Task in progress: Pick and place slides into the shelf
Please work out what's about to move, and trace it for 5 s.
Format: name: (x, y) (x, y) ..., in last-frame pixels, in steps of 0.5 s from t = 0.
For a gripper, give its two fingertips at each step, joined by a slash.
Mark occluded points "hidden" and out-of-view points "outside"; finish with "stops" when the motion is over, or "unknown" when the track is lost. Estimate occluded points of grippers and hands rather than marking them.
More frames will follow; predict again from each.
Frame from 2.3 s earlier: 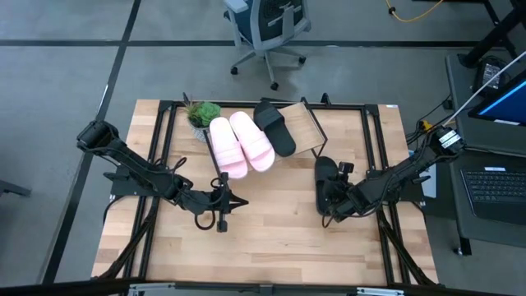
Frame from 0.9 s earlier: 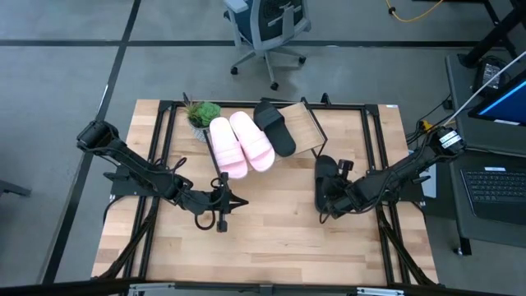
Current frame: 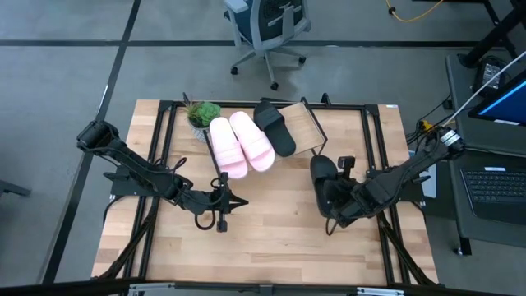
black slide sandal: (326, 187) (321, 171) (316, 159) (309, 150) (303, 138) (300, 126) (298, 121) (299, 119) (299, 121) stops
robot's right gripper: (328, 176)/(328, 176) (323, 163)/(323, 163) (319, 150)/(319, 149) (312, 141)/(312, 141) (305, 126)/(305, 126) (302, 114)/(302, 114) (298, 108)/(298, 107) (299, 108)/(299, 107) (299, 112)/(299, 111) stops

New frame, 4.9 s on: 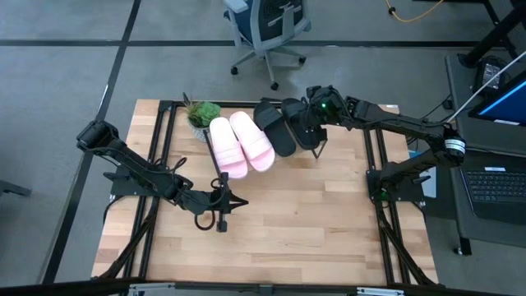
robot's left gripper: (249, 203)/(249, 203) (249, 203)/(249, 203) (249, 203)/(249, 203) (253, 202)/(253, 202) (245, 187)/(245, 187) (230, 170)/(230, 170) (213, 166)/(213, 166) stops
robot's right gripper: (299, 113)/(299, 112) (300, 114)/(300, 110) (301, 113)/(301, 108) (300, 114)/(300, 112) (298, 154)/(298, 153) (312, 180)/(312, 178) (328, 178)/(328, 176) (325, 187)/(325, 186) stops

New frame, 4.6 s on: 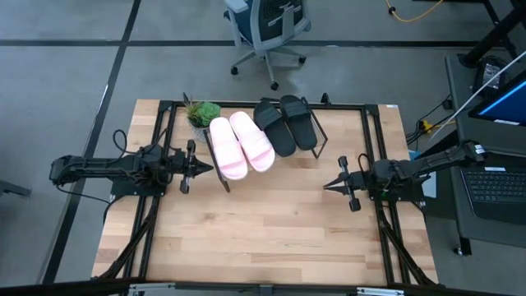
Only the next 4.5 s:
robot's right gripper: (324, 189)/(323, 187) (323, 185)/(323, 184) (323, 185)/(323, 184) (328, 173)/(328, 172) (330, 166)/(330, 164) stops

